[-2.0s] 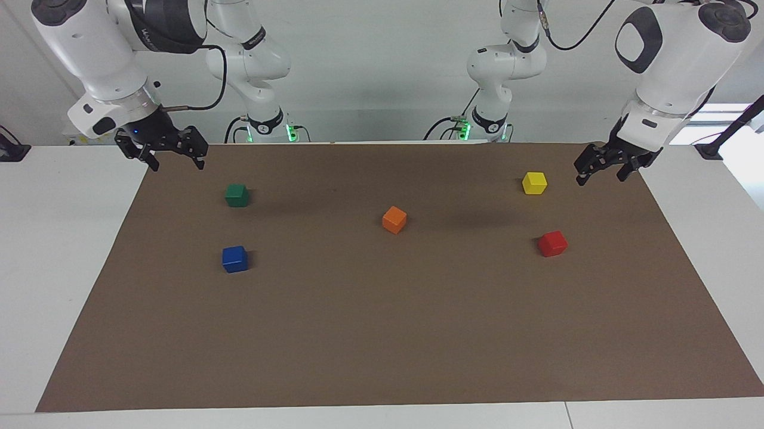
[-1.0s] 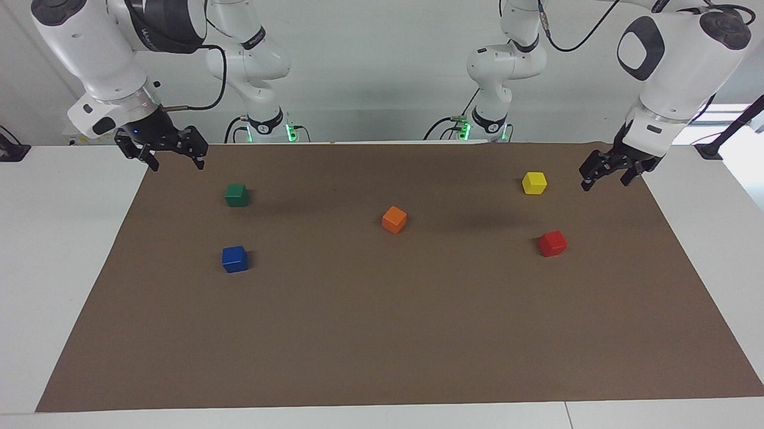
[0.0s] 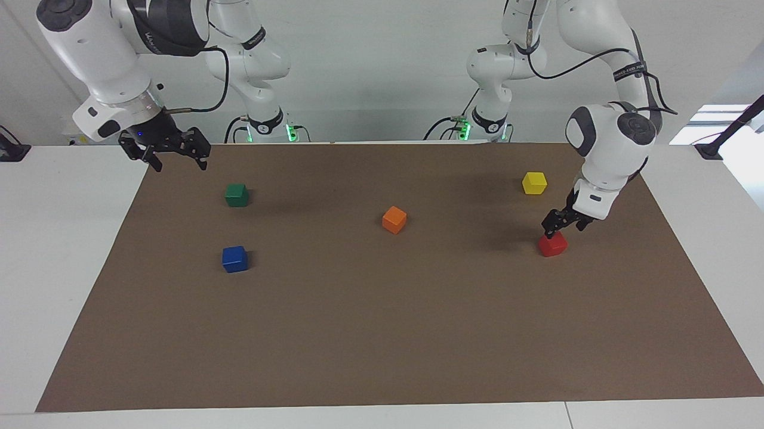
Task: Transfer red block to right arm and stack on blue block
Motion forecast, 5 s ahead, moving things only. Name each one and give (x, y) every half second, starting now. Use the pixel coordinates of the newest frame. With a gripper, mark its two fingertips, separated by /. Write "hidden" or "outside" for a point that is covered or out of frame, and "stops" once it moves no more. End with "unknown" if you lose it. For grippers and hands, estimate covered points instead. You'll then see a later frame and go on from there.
red block: (553, 244) (553, 244) (553, 244) (553, 244) (554, 243) (517, 231) (442, 212) (394, 200) (371, 190) (344, 178) (327, 173)
robot's left gripper: (549, 236)/(578, 229) (544, 246)/(572, 238) (537, 252)/(564, 245) (539, 252)/(558, 247) (545, 251)/(560, 246) (514, 246)/(522, 234) (438, 227)/(438, 212) (388, 219)/(384, 201) (365, 206)/(361, 188) (337, 193)/(334, 176) (322, 189)/(318, 172)
robot's right gripper: (161, 168)/(203, 166) (162, 168)/(204, 167) (163, 169)/(205, 167) (163, 168)/(205, 167) (163, 168)/(204, 167) (169, 170)/(209, 167) (194, 173)/(229, 163) (240, 170)/(252, 148) (265, 169)/(257, 143) (285, 192)/(266, 168) (311, 191)/(290, 166)

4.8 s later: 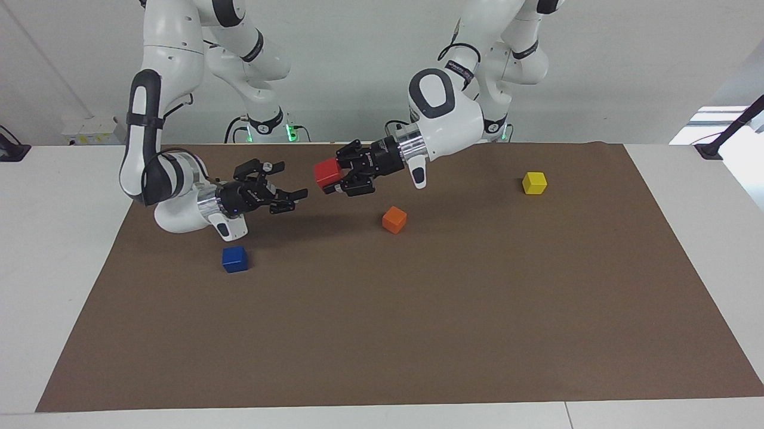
robot's right gripper: (307, 191)/(286, 167) (311, 195)/(291, 171) (327, 205)/(312, 182) (327, 204)/(312, 181) (326, 199)/(310, 176) (325, 196)/(309, 173) (332, 196)/(317, 173) (339, 195)/(325, 172) (339, 190)/(329, 174) stops

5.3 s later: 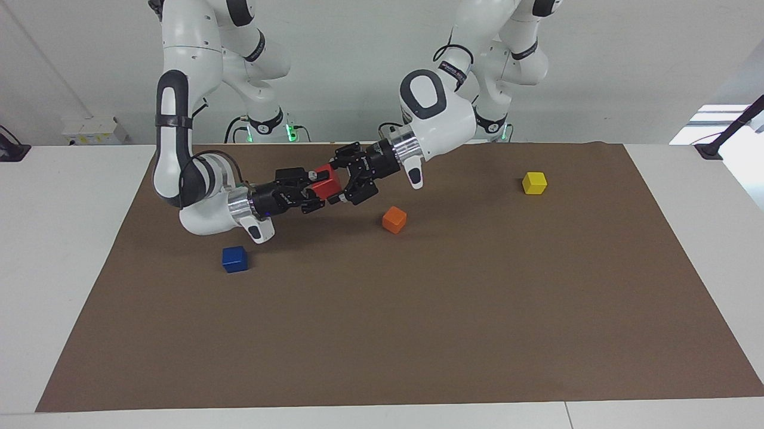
red block: (325, 182) (325, 185) (326, 186) (318, 181) (294, 171) (235, 192) (207, 216) (207, 249) (226, 255) (214, 250) (219, 249)
robot's left gripper: (329, 200)/(321, 172) (356, 211)/(349, 183) (437, 234)/(430, 208) (509, 229)/(516, 207) (552, 207)/(573, 187) (575, 173)/(610, 165) (567, 145)/(607, 137) (569, 148)/(606, 139) (568, 145)/(604, 138) (559, 166)/(595, 159) (551, 166)/(586, 159)
robot's right gripper: (338, 189)/(330, 175) (339, 192)/(330, 179) (339, 192)/(330, 179) (332, 193)/(327, 180) (302, 181)/(308, 171) (230, 198)/(250, 195) (184, 217)/(208, 216) (198, 254)/(221, 254) (218, 261)/(240, 257) (205, 256)/(226, 254) (210, 255)/(231, 253)

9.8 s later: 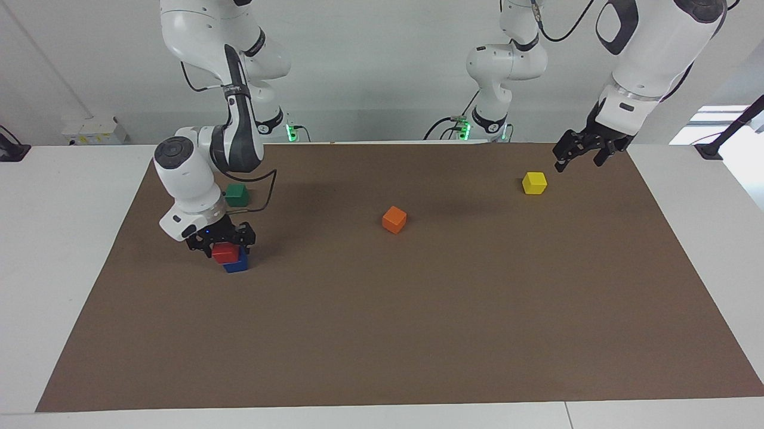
robot's right gripper: (211, 255)/(246, 252) (209, 253)/(244, 250) (196, 236)/(235, 232) (182, 195)/(224, 191) (157, 178)/(200, 172) (139, 168)/(183, 164) (126, 158)/(170, 156) (128, 158)/(172, 156) (154, 161)/(198, 162) (145, 160)/(189, 162) (145, 160)/(189, 162)

